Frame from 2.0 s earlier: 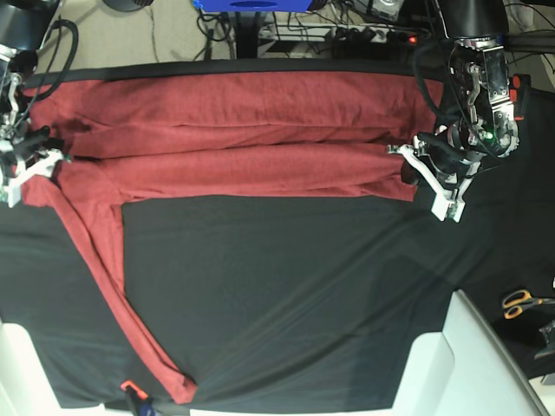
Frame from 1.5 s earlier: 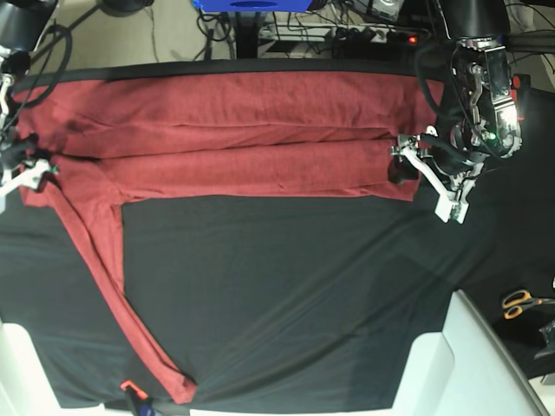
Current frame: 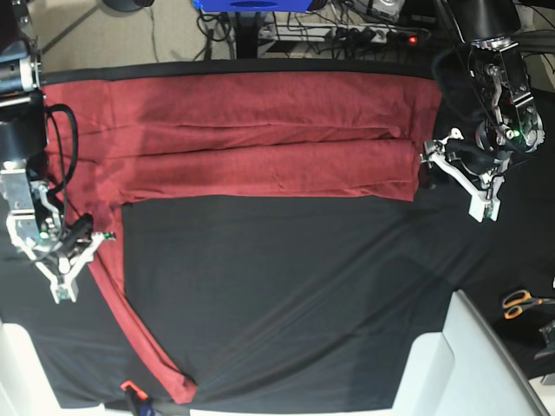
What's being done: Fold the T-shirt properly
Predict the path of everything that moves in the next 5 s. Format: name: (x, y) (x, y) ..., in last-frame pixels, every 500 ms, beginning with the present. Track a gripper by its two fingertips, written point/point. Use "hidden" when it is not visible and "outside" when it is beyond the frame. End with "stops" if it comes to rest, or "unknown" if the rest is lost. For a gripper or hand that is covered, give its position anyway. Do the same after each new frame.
robot's right gripper: (90, 263)/(75, 264) (99, 270)/(77, 271) (112, 265)/(90, 266) (105, 257)/(85, 257) (102, 257)/(83, 257) (100, 285)/(79, 284) (95, 258)/(75, 256) (87, 258)/(85, 258) (87, 273)/(86, 273) (96, 255)/(94, 255) (90, 210)/(89, 210)

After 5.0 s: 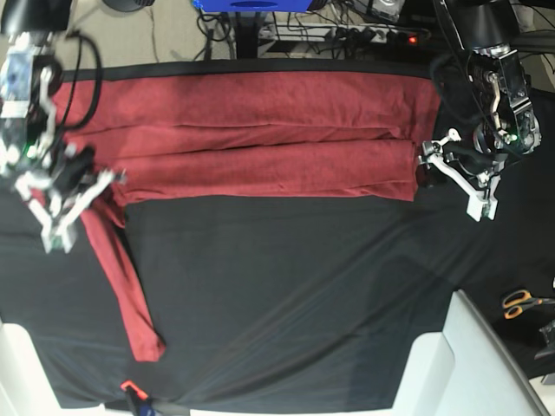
red long-sleeved T-shirt: (212, 150) (213, 148) (213, 146) (213, 146) (213, 146) (213, 146) (213, 145) (215, 141) (217, 138) stops
robot's left gripper: (453, 182)/(423, 183) (453, 182)/(423, 183) (453, 182)/(422, 183) (453, 182)/(423, 183) (465, 176)/(432, 174) (493, 151)/(461, 149) (491, 151)/(460, 150) (486, 151)/(456, 151) stops
robot's right gripper: (90, 210)/(89, 210) (124, 156)/(123, 156) (135, 139)/(134, 139) (150, 165)/(122, 167) (139, 295)/(114, 294) (140, 278)/(119, 273) (130, 270)/(129, 270) (144, 264)/(143, 264) (210, 204)/(208, 205) (279, 157)/(278, 158) (303, 132)/(298, 137)

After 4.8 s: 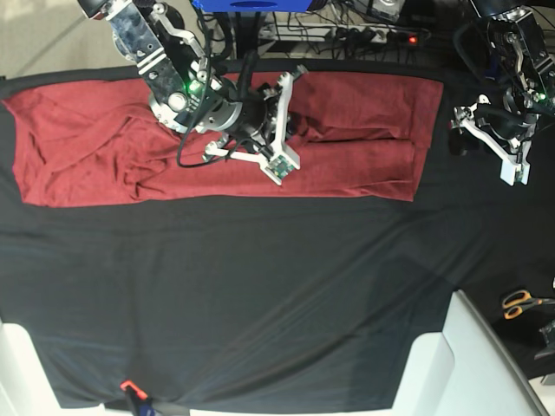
red long-sleeved T-shirt: (219, 137) (219, 137) (219, 137) (219, 137) (219, 137) (219, 137) (219, 137) (219, 137) (221, 137) (236, 139) (238, 140)
robot's left gripper: (486, 151)/(456, 152) (485, 151)/(455, 152) (451, 134)/(426, 135) (443, 145)/(413, 147) (428, 151)/(399, 156) (413, 153)/(386, 159) (404, 157)/(386, 162) (399, 154)/(387, 157) (400, 150)/(398, 150) (439, 157)/(437, 157) (438, 175)/(436, 174)
robot's right gripper: (295, 136)/(294, 137) (326, 126)/(304, 149) (247, 155)/(219, 169) (239, 135)/(212, 149) (239, 136)/(213, 150) (237, 124)/(212, 138) (239, 125)/(213, 138) stops

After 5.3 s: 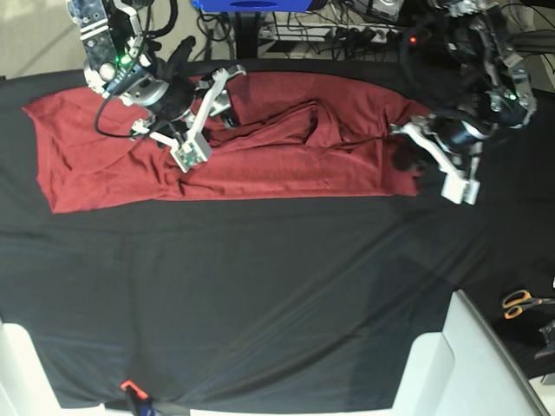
red long-sleeved T-shirt: (227, 140) (199, 140) (182, 140) (179, 140) stops
robot's left gripper: (403, 167)/(400, 167) (314, 166)/(311, 165) (235, 175)/(232, 175) (223, 174)/(221, 173) (215, 183)/(213, 182) (202, 171)/(199, 170) (194, 177)/(163, 162) (290, 262)/(271, 256) (499, 135)/(499, 135) (484, 114)/(483, 114) (482, 112)/(482, 112)
robot's right gripper: (238, 130)/(212, 143) (211, 141)/(184, 151) (149, 176)/(125, 177) (150, 174)/(125, 176) (150, 174)/(125, 175) (150, 174)/(125, 175) (150, 175)/(125, 176) (176, 169)/(151, 176) (218, 174)/(197, 195) (242, 176)/(223, 198) (237, 181)/(219, 202)

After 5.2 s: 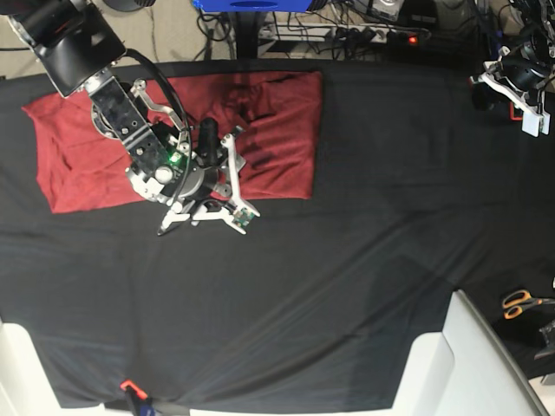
robot's left gripper: (480, 108)/(480, 108) (480, 114)/(480, 114) (480, 114)/(480, 114) (481, 114)/(480, 114) (468, 114)/(468, 114) (473, 123)/(473, 123) (470, 117)/(470, 117) stops
robot's right gripper: (237, 181)/(219, 202) (228, 191)/(227, 191) (209, 211)/(209, 211) (177, 217)/(177, 217) (163, 207)/(158, 208) (230, 129)/(203, 145) (248, 110)/(222, 126) (251, 125)/(225, 141) (241, 127)/(240, 128) (204, 127)/(203, 127) (193, 127)/(191, 127)

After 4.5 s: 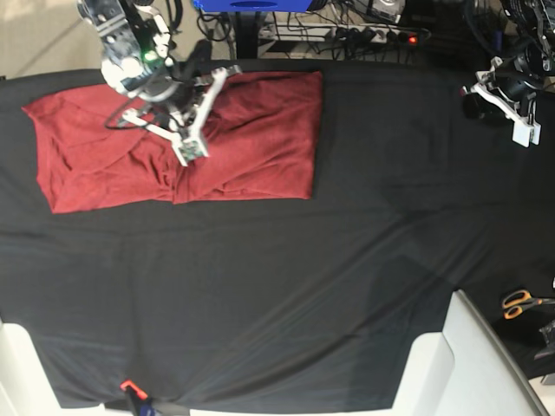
robot's right gripper: (204, 127)/(203, 127) (193, 127)/(191, 127) (172, 125)/(170, 125) (182, 120)/(176, 121) (172, 142)/(148, 144) (221, 123)/(220, 123) (167, 140)/(166, 140) (185, 157)/(184, 157) (185, 127)/(185, 127) (180, 130)/(179, 130) (81, 213)/(39, 210)

